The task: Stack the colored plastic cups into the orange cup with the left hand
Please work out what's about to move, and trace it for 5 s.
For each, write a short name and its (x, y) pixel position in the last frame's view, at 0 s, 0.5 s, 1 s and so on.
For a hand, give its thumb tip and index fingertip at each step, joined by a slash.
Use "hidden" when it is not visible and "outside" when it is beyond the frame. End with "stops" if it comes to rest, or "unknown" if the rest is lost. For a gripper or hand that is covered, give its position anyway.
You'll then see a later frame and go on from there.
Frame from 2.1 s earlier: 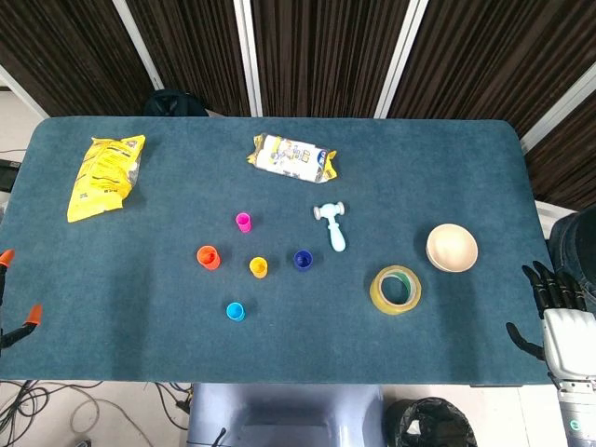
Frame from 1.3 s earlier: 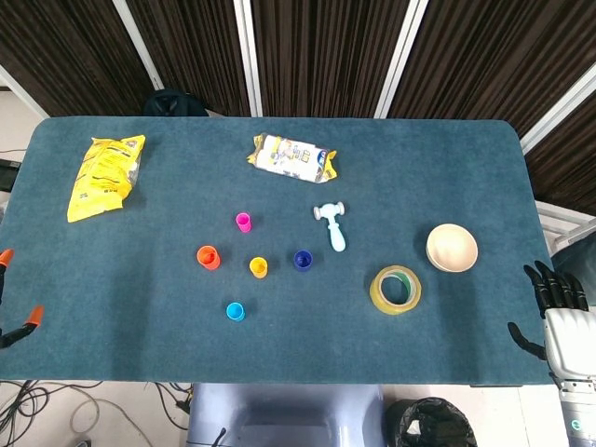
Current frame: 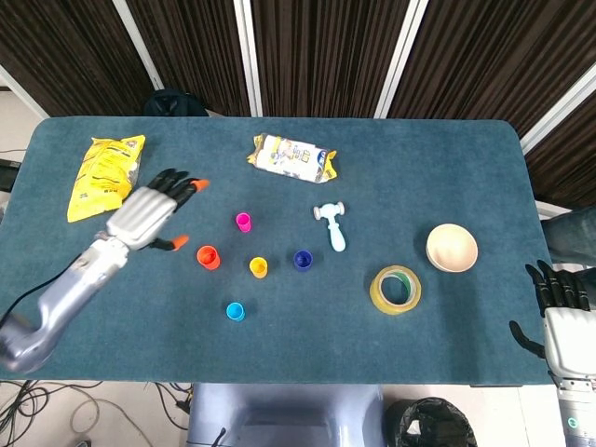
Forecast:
dark blue cup: (303, 261) (303, 261) (303, 261) (303, 261) (303, 261) (302, 262) (300, 260) (288, 245) (229, 238) (193, 239) (197, 245)
left robot hand: (187, 237)/(208, 183) (259, 248)/(289, 201) (280, 269)/(310, 228) (288, 274)/(314, 239) (291, 274)/(313, 244) (295, 274)/(312, 253) (296, 269)/(308, 254) (284, 252)/(297, 238) (225, 247)/(239, 231) (190, 249)/(203, 232) (195, 253)/(207, 238)
right robot hand: (511, 322)/(526, 265) (515, 321)/(532, 264) (518, 320)/(536, 264) (522, 318)/(542, 261) (524, 318)/(545, 261) (525, 317)/(547, 260) (524, 317)/(547, 260) (522, 317)/(545, 261) (518, 319)/(538, 263) stops

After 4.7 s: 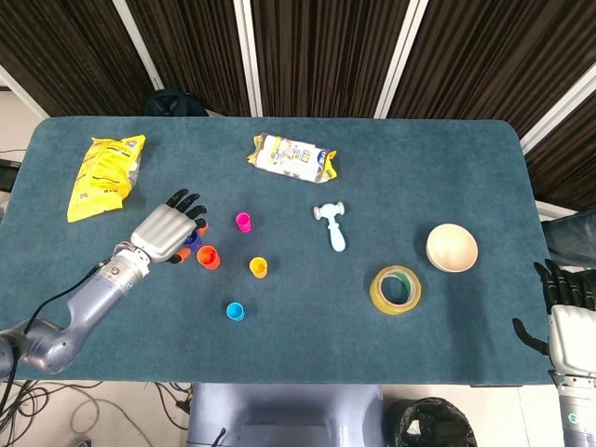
dark blue cup: (192, 239) (201, 248) (209, 253) (209, 255) hidden hidden (207, 256) stops
yellow cup: (259, 267) (259, 267) (259, 267) (259, 267) (259, 267) (259, 267) (259, 267) (259, 266) (243, 253) (212, 240) (201, 247)
left robot hand: (189, 249)/(201, 233) (198, 257)/(210, 241) (205, 262)/(218, 246) (209, 263)/(227, 239) (225, 266)/(249, 237) (245, 272)/(270, 243) (252, 275)/(272, 253) (253, 273)/(267, 257) (239, 260)/(250, 244) (208, 248)/(219, 231) (196, 255)/(207, 238)
right robot hand: (515, 319)/(535, 264) (518, 317)/(540, 262) (521, 316)/(544, 260) (521, 316)/(545, 260) (522, 315)/(547, 259) (525, 314)/(550, 259) (527, 314)/(554, 258) (528, 314)/(554, 258) (526, 314)/(552, 259) (523, 315)/(548, 260) (522, 315)/(547, 259)

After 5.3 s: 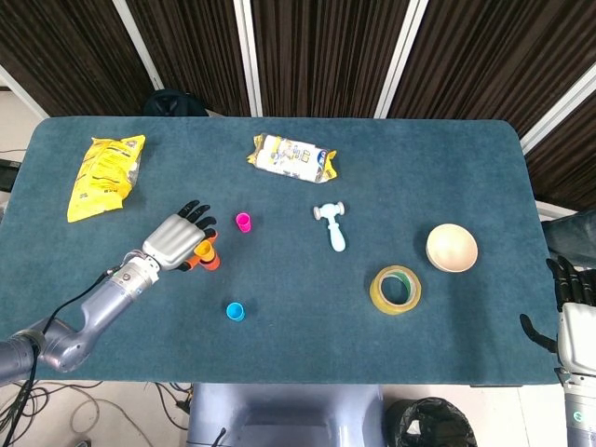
light blue cup: (236, 312) (236, 312) (236, 312) (236, 312) (236, 312) (236, 312) (235, 312) (236, 305) (208, 257) (198, 245) (200, 249)
left robot hand: (198, 257)/(210, 241) (201, 262)/(223, 234) (222, 274)/(247, 243) (228, 303)/(256, 275) (223, 323)/(253, 296) (223, 320)/(245, 303) (227, 318)/(243, 305) (229, 311)/(242, 299) (201, 266)/(213, 249) (193, 253)/(202, 235) (195, 257)/(205, 240)
right robot hand: (522, 315)/(548, 259) (525, 315)/(550, 259) (525, 314)/(551, 259) (526, 314)/(553, 259) stops

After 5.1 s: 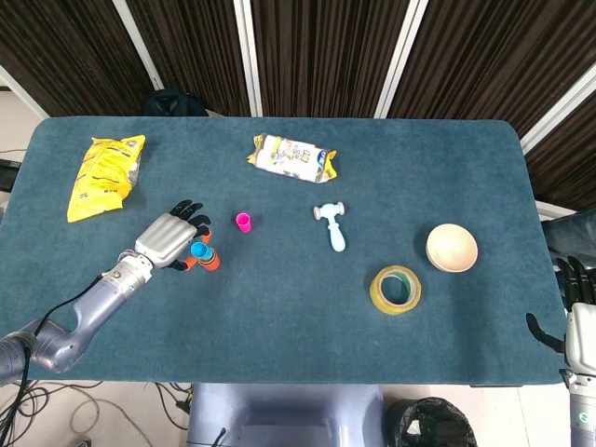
pink cup: (244, 223) (244, 223) (244, 223) (244, 223) (244, 223) (244, 223) (244, 223) (245, 223) (248, 218) (213, 232) (186, 248)
left robot hand: (196, 259)/(206, 241) (195, 262)/(210, 238) (205, 248)/(222, 213) (225, 235)/(240, 201) (235, 232)/(246, 204) (237, 232)/(245, 210) (240, 232)/(246, 213) (242, 231)/(247, 215) (245, 225)/(252, 209) (208, 240)/(217, 222) (181, 255)/(191, 238)

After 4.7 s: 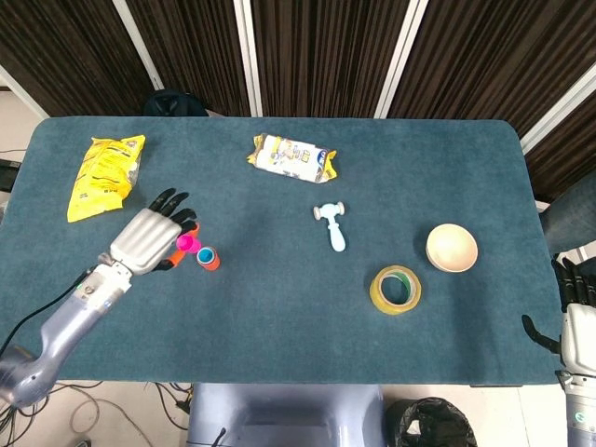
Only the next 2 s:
pink cup: (188, 244) (184, 250) (196, 251) (198, 252) (205, 255)
left robot hand: (183, 251)/(193, 234) (180, 257)/(189, 241) (191, 258)/(200, 242) (194, 260)/(202, 244) (196, 264)/(209, 245)

